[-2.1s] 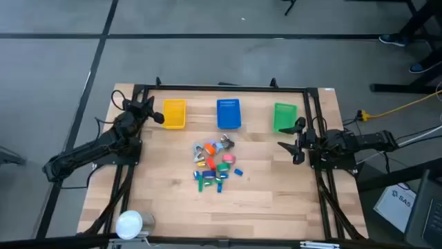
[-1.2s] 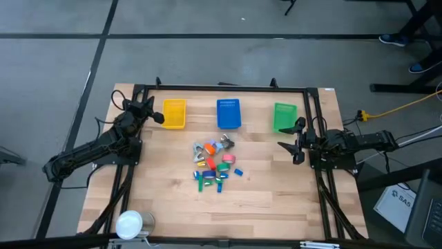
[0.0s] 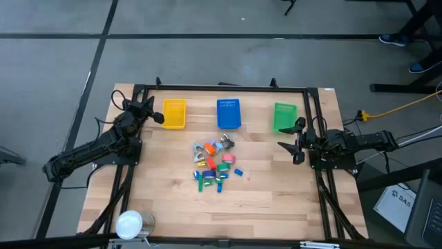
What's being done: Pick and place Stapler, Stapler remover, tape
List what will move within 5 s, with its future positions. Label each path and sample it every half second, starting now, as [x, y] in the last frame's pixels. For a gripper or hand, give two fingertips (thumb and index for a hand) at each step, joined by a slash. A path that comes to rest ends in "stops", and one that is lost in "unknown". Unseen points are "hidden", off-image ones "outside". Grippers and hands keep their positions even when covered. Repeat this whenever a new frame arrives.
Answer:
pink tape roll: [229, 159] [229, 159] [229, 159] [229, 159] [229, 159] [229, 159] [229, 159] [230, 157] [240, 148] [249, 139] [267, 122]
robot's right gripper: [277, 143]/[278, 131] [278, 142]/[279, 131] [277, 141]/[278, 129] [264, 145]/[266, 132] [246, 147]/[248, 134] [238, 159]/[238, 147] [228, 163]/[230, 151] [232, 159]/[233, 154] [234, 158]/[235, 152] [249, 144]/[249, 138] [272, 124]/[274, 119]

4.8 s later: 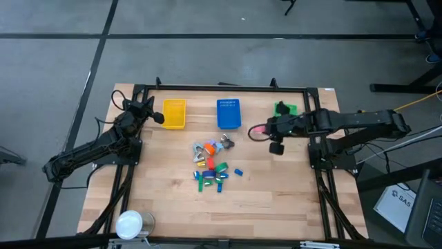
pink tape roll: [260, 129] [276, 111] hidden hidden hidden hidden hidden hidden hidden [284, 109] [284, 109]
robot's right gripper: [264, 132]/[265, 127] [279, 114]/[281, 109] [289, 110]/[292, 105] [286, 114]/[288, 110] [286, 116]/[288, 111] [283, 114]/[285, 108] [285, 111]/[288, 103] [279, 101]/[284, 92] [258, 114]/[262, 104] [246, 135]/[248, 123] [239, 154]/[239, 142]

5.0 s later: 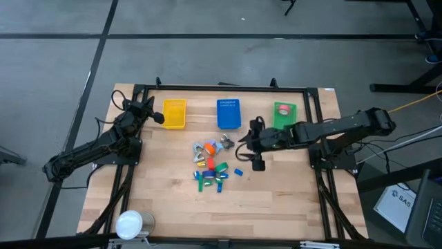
dark gray laptop: [428, 212] [428, 212] [428, 212] [428, 212] [428, 212] [428, 212] [426, 208] [423, 202] stops
hand on the left: outside outside outside outside outside [415, 241]/[410, 242] [410, 231]/[405, 232] [407, 227]/[404, 227] outside outside outside
robot's right gripper: [239, 154]/[239, 142] [227, 163]/[226, 151] [225, 164]/[224, 152] [218, 155]/[218, 143] [219, 152]/[218, 140] [218, 146]/[218, 135] [220, 149]/[219, 138] [220, 151]/[219, 140] [220, 151]/[219, 140] [223, 164]/[220, 154] [225, 174]/[220, 163]

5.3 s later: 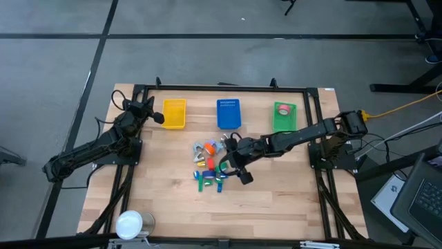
green tape roll: [221, 167] [221, 167] [221, 167] [223, 161] [232, 151] [245, 145] hidden hidden hidden hidden hidden
robot's right gripper: [225, 174]/[221, 163] [223, 172]/[220, 161] [222, 170]/[220, 163] [221, 164]/[221, 160] [234, 154]/[234, 149] [245, 148]/[245, 142] [264, 133]/[265, 128] [278, 118]/[280, 113] [283, 112]/[286, 108] stops

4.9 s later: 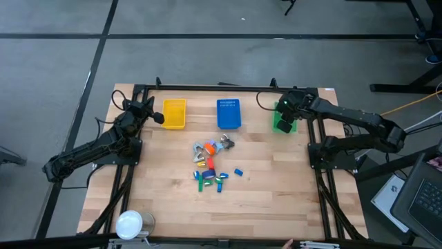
hand on the left: [293, 248]/[292, 239] [298, 246]/[291, 239] [304, 245]/[289, 239] [305, 244]/[289, 239] outside outside outside outside outside outside outside
robot's right gripper: [284, 115]/[286, 111] [281, 114]/[284, 111] [282, 114]/[284, 109] [281, 112]/[284, 107] [274, 115]/[276, 110] [262, 124]/[264, 118] [250, 135]/[251, 129] [237, 149]/[238, 143] [226, 161]/[225, 154] [216, 173]/[215, 165] [207, 183]/[205, 174]

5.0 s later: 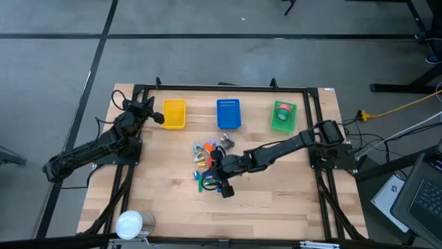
dark blue tape roll: [209, 174] [209, 174] [209, 174] [209, 174] [204, 174] [206, 170] [218, 160] [238, 144] [255, 131] [265, 122] [273, 115]
robot's right gripper: [207, 183]/[205, 174] [209, 179]/[207, 170] [209, 178]/[208, 168] [208, 176]/[207, 171] [204, 176]/[203, 171] [208, 173]/[208, 168] [218, 163]/[218, 157] [237, 147]/[238, 142] [257, 130]/[258, 126] [264, 125]/[267, 121] [274, 114]/[277, 111]

